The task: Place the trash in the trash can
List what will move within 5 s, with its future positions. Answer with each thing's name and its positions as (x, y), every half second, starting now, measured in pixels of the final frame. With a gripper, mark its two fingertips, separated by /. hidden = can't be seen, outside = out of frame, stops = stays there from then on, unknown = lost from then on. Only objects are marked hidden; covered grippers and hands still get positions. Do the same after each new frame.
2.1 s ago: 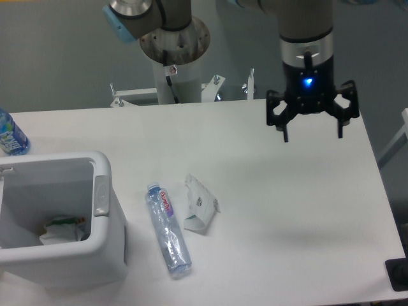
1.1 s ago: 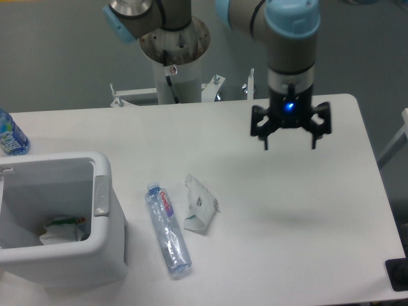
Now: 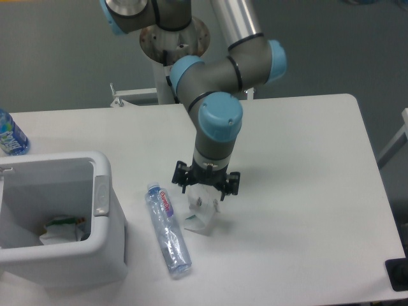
crumpled white plastic wrapper: (201, 205) (201, 206) (212, 214) (227, 210) (198, 202) (161, 197) (98, 206) (77, 220) (78, 222) stops
gripper: (220, 196)/(186, 189) (213, 208)/(182, 203) (205, 205)/(205, 205) (238, 193)/(238, 193) (259, 195)/(259, 195) (150, 169)/(150, 169) (53, 164)/(44, 163) (82, 164)/(20, 155) (194, 205)/(145, 211) (225, 234)/(183, 241) (228, 251)/(189, 259)

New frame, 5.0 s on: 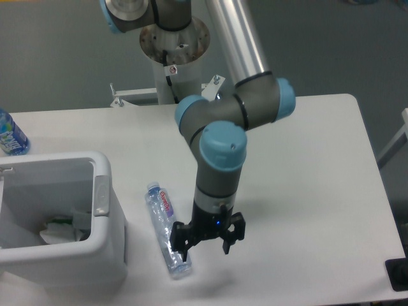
clear plastic bottle with red label: (169, 231) (169, 231) (169, 231) (169, 231) (170, 229) (176, 228) (198, 232) (189, 229) (126, 212) (66, 215) (72, 232)
gripper: (228, 251)/(189, 259) (205, 260)/(169, 266) (198, 261)/(163, 266) (195, 261)/(165, 266) (192, 262)/(169, 266) (195, 263)/(172, 266) (216, 264)/(192, 268) (269, 253)/(234, 261) (181, 224)/(134, 227) (68, 246)/(4, 239) (93, 245)/(26, 238)

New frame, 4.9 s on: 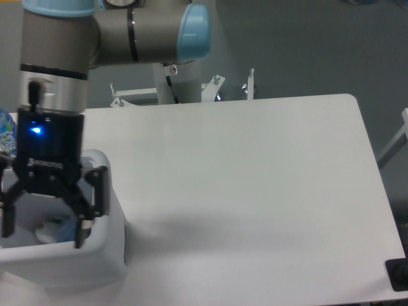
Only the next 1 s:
clear plastic bottle with red label: (69, 232) (82, 233) (82, 233)
gripper: (71, 244)/(3, 236) (222, 235)/(159, 243) (314, 182)/(263, 188)

